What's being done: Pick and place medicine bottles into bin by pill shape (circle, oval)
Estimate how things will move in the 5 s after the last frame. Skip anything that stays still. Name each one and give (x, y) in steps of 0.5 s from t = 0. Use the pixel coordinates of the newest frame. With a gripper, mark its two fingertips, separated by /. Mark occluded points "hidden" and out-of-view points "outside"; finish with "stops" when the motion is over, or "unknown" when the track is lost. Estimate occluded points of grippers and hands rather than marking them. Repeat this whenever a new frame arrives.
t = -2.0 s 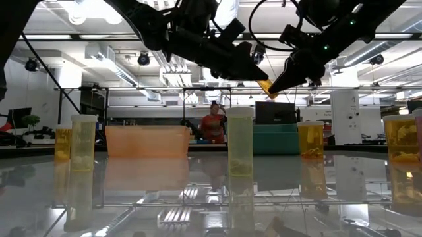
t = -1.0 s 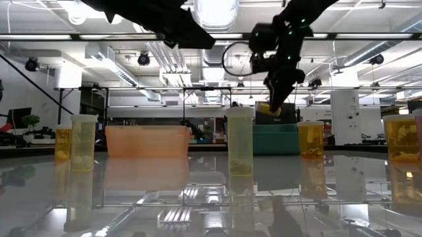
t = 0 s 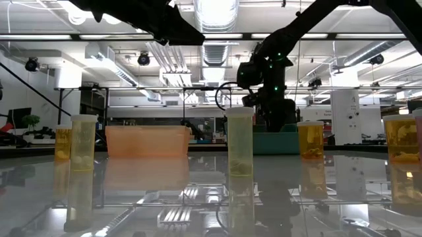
amber pill bottle: (63, 143) (63, 143) (63, 143) (63, 143) (63, 143) (63, 143) (63, 143) (63, 143) (70, 140) (86, 132) (97, 130)
robot's left gripper: (202, 43)/(203, 40) (202, 42)/(204, 39) (202, 43)/(203, 39) (203, 37)/(204, 31) (203, 34)/(205, 24) (175, 58)/(177, 48) (93, 97)/(94, 94) (67, 122)/(67, 124) (61, 131)/(62, 133) (62, 133)/(62, 134) (107, 111)/(109, 110)
robot's right gripper: (273, 141)/(272, 140) (273, 139)/(271, 138) (274, 111)/(273, 110) (271, 74)/(270, 76) (276, 45)/(275, 47) (276, 39)/(275, 40) (276, 43)/(275, 44) (276, 45)/(275, 46) stops

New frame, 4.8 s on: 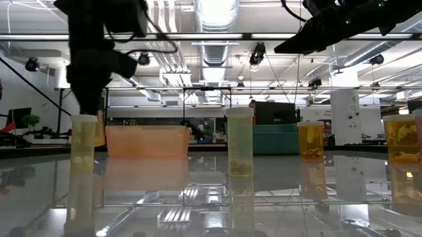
amber pill bottle: (96, 128) (97, 133) (98, 138) (99, 143) (100, 142) (101, 142) (104, 142) (107, 142) (118, 132) (137, 116) (173, 90)
robot's left gripper: (93, 120)/(95, 119) (97, 126)/(99, 127) (98, 133)/(99, 134) (100, 121)/(96, 124) (89, 132)/(86, 133) (91, 141)/(87, 143) (106, 143)/(104, 142) (109, 149)/(107, 148) (110, 149)/(110, 149) (141, 117)/(142, 117) (174, 95)/(175, 95)
robot's right gripper: (276, 47)/(275, 48) (274, 54)/(273, 55) (274, 54)/(273, 55) (274, 54)/(273, 55) (274, 54)/(273, 55) (274, 54)/(273, 55) (274, 55)/(273, 55) (274, 55)/(273, 55) (274, 55)/(273, 55) (263, 57)/(263, 58) (239, 64)/(239, 65)

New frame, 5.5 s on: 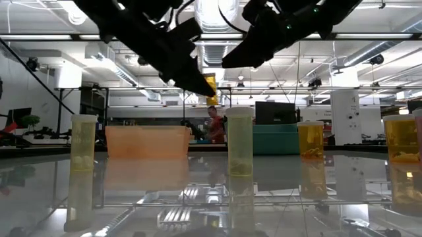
amber pill bottle: (211, 90) (218, 85) (220, 83) (222, 84) (224, 85) (232, 94) (239, 103) hidden hidden hidden hidden
robot's left gripper: (211, 94)/(213, 94) (218, 88)/(220, 88) (219, 86)/(221, 86) (221, 84)/(223, 83) (220, 83)/(224, 82) (212, 70)/(215, 71) (205, 47)/(209, 47) stops
robot's right gripper: (223, 61)/(222, 65) (218, 72)/(217, 75) (214, 66)/(214, 69) (215, 68)/(214, 69) (216, 69)/(215, 70) (228, 87)/(229, 88) (243, 97)/(247, 98) (247, 115)/(252, 116) (247, 127)/(252, 128) (246, 125)/(252, 126) (247, 129)/(254, 129)

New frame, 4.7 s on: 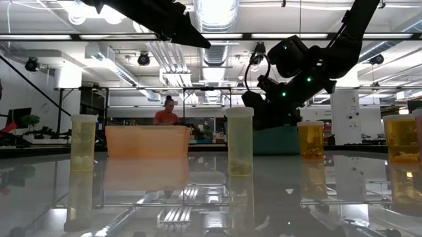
robot's left gripper: (205, 45)/(209, 46) (205, 45)/(209, 46) (205, 45)/(209, 46) (203, 50)/(207, 49) (192, 52)/(191, 48) (137, 59)/(127, 48) (88, 55)/(69, 39) (37, 76)/(17, 66) (37, 144)/(19, 141) (70, 134)/(59, 130) (88, 151)/(81, 149)
robot's right gripper: (247, 128)/(253, 128) (246, 128)/(255, 129) (253, 103)/(262, 105) (267, 53)/(269, 59) (278, 41)/(277, 50) (267, 35)/(264, 46) stops

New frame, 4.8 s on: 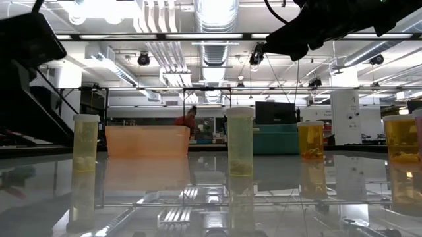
pale yellow pill bottle: (85, 143) (86, 143) (86, 139) (124, 116) (163, 92) (194, 74) (195, 72) (195, 72) (196, 73) (206, 74) (235, 88)
robot's left gripper: (76, 143)/(65, 140) (95, 151)/(90, 149) (96, 147)/(93, 146) (149, 106)/(148, 103) (197, 84)/(197, 82) (200, 80)/(200, 78) (200, 79)/(200, 78) (201, 77)/(201, 76) (198, 79)/(197, 77) (185, 46)/(184, 46) (182, 22)/(183, 23)
robot's right gripper: (266, 37)/(262, 45) (266, 38)/(262, 46) (266, 38)/(262, 46) (260, 56)/(256, 64) (233, 50)/(231, 58) (204, 46)/(205, 55) (190, 54)/(192, 61) (191, 57)/(191, 60) (191, 58)/(192, 61) (202, 61)/(203, 64) (232, 77)/(235, 80)

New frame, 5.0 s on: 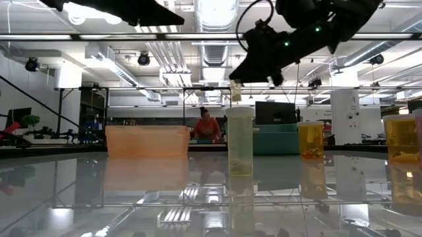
pale yellow pill bottle: (235, 88) (278, 99) (278, 119) (273, 125) (269, 123) (271, 126) (273, 134) (274, 139) stops
robot's left gripper: (182, 22)/(183, 23) (178, 34)/(180, 36) (175, 18)/(179, 20) stops
robot's right gripper: (232, 77)/(235, 80) (273, 88)/(279, 90) (273, 112)/(280, 114) (269, 120)/(275, 121) (265, 117)/(271, 118) (264, 116)/(270, 117) (267, 129)/(273, 129) (267, 132)/(273, 132) (266, 129)/(272, 129) (263, 124)/(274, 124) (276, 82)/(286, 85)

